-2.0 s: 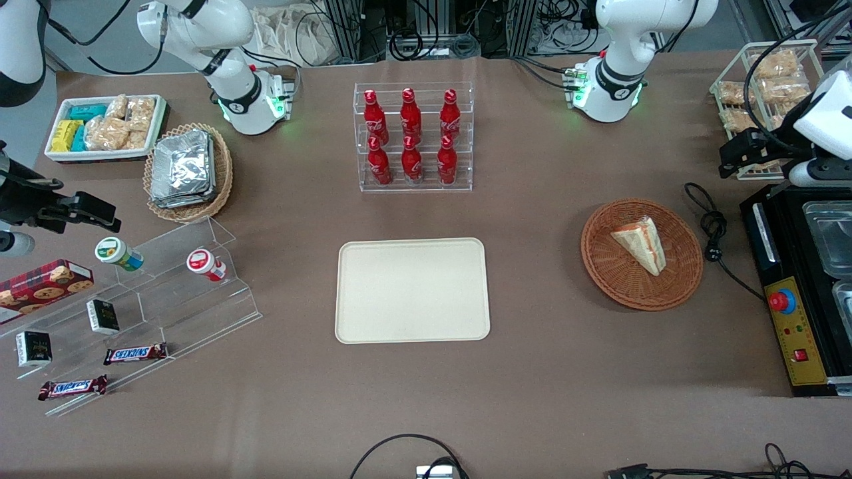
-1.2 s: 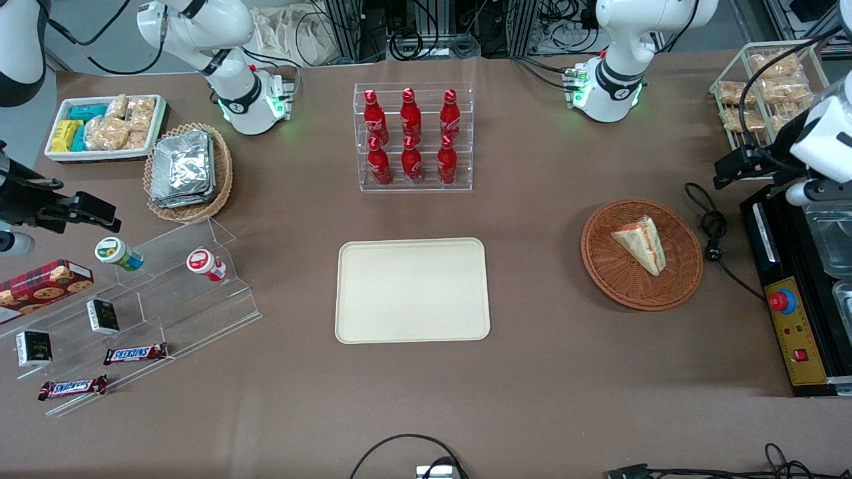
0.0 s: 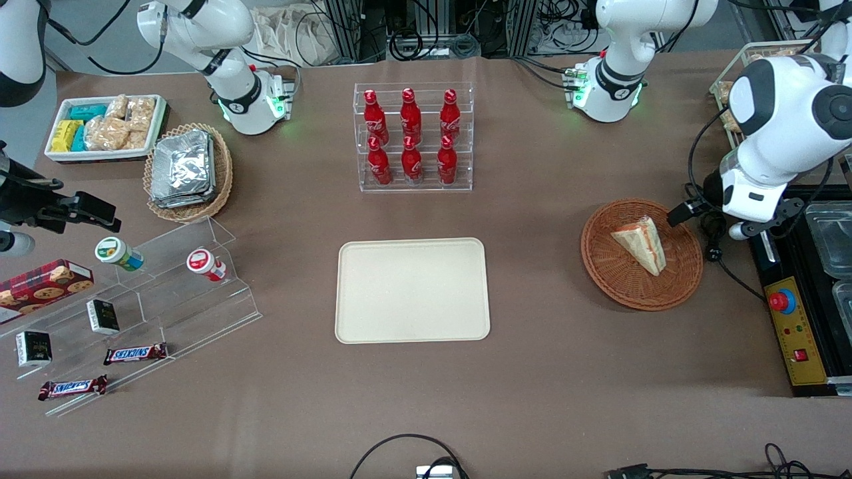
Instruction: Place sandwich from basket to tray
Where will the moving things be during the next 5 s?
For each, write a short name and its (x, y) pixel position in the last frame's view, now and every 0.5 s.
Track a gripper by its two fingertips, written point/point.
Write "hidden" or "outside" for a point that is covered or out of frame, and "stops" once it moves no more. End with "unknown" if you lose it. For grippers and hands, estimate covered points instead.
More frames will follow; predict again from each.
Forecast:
wrapped triangular sandwich: (642, 243) (642, 243) (642, 243) (642, 243) (642, 243) (642, 243) (641, 244) (639, 245) (639, 245) (616, 245) (566, 247)
gripper: (672, 222)/(705, 205) (659, 228)/(689, 209) (651, 234)/(679, 215) (645, 240)/(672, 220) (641, 242)/(667, 221) (637, 243)/(662, 223) (632, 243)/(649, 228) (635, 240)/(644, 233) (631, 237)/(639, 231) (618, 233)/(629, 228) (569, 227)/(581, 226)

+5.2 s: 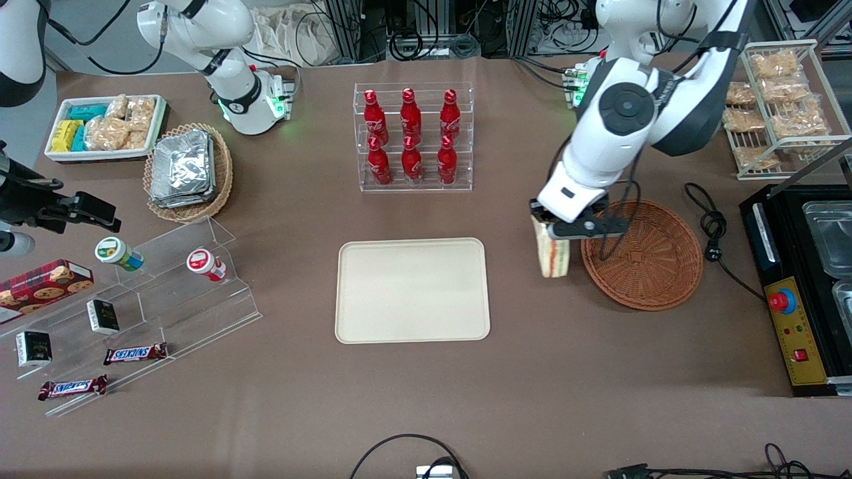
wrapped triangular sandwich: (551, 247) (495, 249) (466, 265) (460, 270) stops
gripper: (550, 226)/(561, 225) (493, 224)/(506, 225) (463, 243)/(475, 244) (457, 255)/(468, 256) (453, 259)/(465, 259) (451, 260)/(464, 260) (445, 263)/(466, 262) (438, 271)/(474, 265) (450, 284)/(489, 274) (504, 291)/(546, 272) (556, 292)/(599, 270)

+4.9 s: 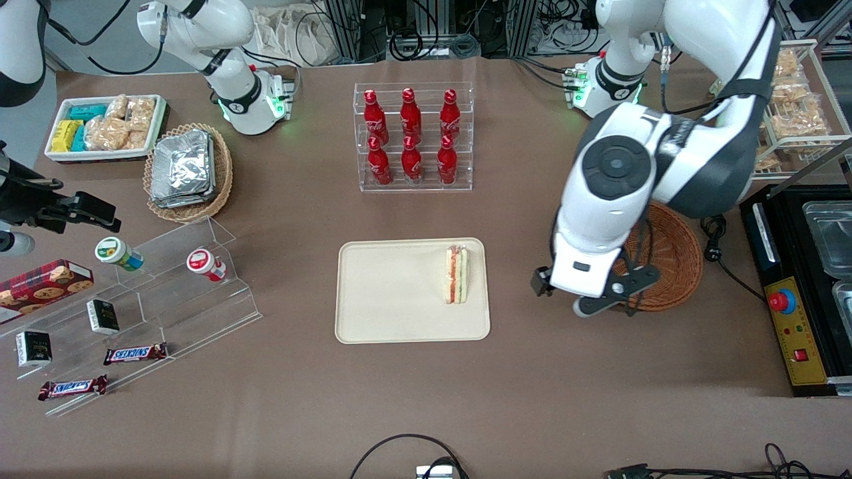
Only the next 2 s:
gripper: (547, 292)/(590, 270) (596, 284)/(641, 263) (648, 258)/(698, 245) (698, 226)/(750, 218) (709, 192)/(764, 186)

